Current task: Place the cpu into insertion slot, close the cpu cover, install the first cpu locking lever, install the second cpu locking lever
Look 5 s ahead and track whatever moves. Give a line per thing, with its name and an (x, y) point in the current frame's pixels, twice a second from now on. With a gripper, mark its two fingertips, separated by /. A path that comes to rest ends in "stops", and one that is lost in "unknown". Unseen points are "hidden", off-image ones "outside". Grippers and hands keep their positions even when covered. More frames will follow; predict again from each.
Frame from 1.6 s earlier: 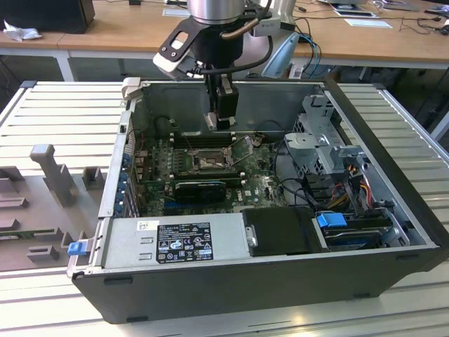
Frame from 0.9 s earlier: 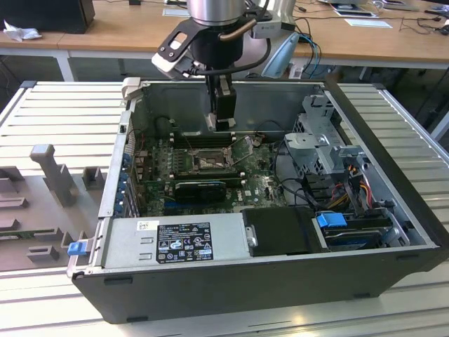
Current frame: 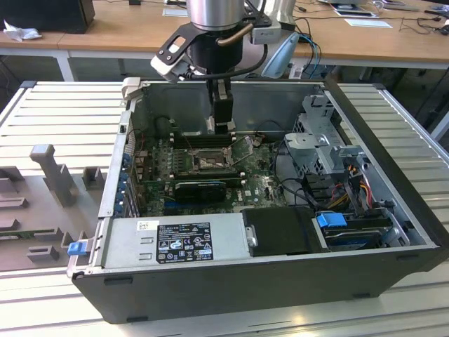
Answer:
silver square CPU: (220, 125) (220, 126) (220, 128) (220, 129) (220, 131) (220, 133) (219, 135) (217, 137) (216, 139) stops
gripper: (221, 133)/(218, 118) (220, 135)/(218, 119) (220, 137)/(218, 121) (220, 138)/(218, 123) (220, 140)/(218, 125) (220, 142)/(218, 127) (217, 144)/(216, 129) (216, 145)/(215, 130) (215, 148)/(214, 132) stops

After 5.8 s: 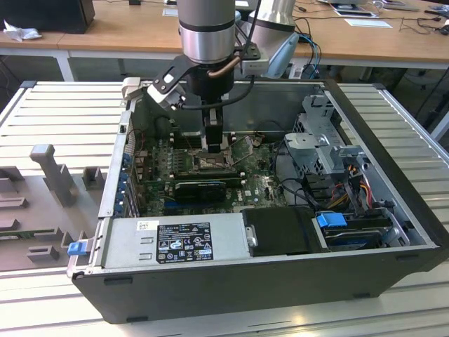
silver square CPU: (214, 143) (214, 143) (214, 144) (213, 145) (213, 146) (212, 147) (211, 147) (210, 149) stops
gripper: (214, 152)/(213, 137) (214, 153)/(213, 138) (214, 154)/(212, 139) (213, 155)/(212, 139) (213, 155)/(212, 140) (212, 156)/(211, 141) (211, 156)/(210, 141) (210, 159)/(209, 144) (208, 161)/(208, 146) (214, 162)/(213, 147) (215, 160)/(214, 145)

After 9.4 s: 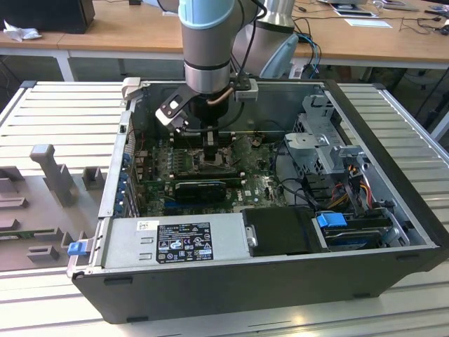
gripper: (210, 161)/(210, 154) (210, 156)/(210, 156) (210, 155)/(210, 155) (210, 154)/(210, 154) (211, 154)/(211, 154) (211, 154)/(211, 153) (211, 153)/(211, 153) (211, 152)/(211, 152) (211, 151)/(211, 151) stops

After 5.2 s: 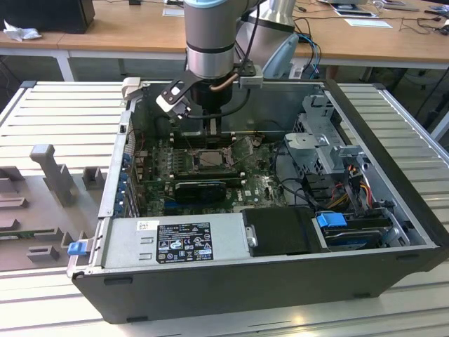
gripper: (212, 149)/(212, 149) (213, 148)/(213, 148) (213, 146)/(213, 145) (216, 145)/(216, 145) (217, 141)/(217, 141) (220, 141)/(220, 141) (221, 139)/(221, 139) (223, 138)/(223, 138) (232, 138)/(232, 138) (238, 138)/(238, 138) (242, 138)/(242, 138)

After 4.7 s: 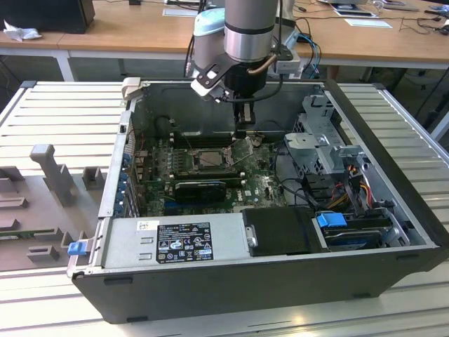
gripper: (240, 138)/(240, 138) (243, 138)/(243, 138) (248, 138)/(248, 138) (254, 142)/(254, 141) (258, 142)/(258, 142) (261, 144)/(261, 144) (258, 146)/(258, 146) (255, 146)/(255, 146) (253, 146)/(253, 146) (251, 146)/(251, 146) (248, 146)/(248, 146)

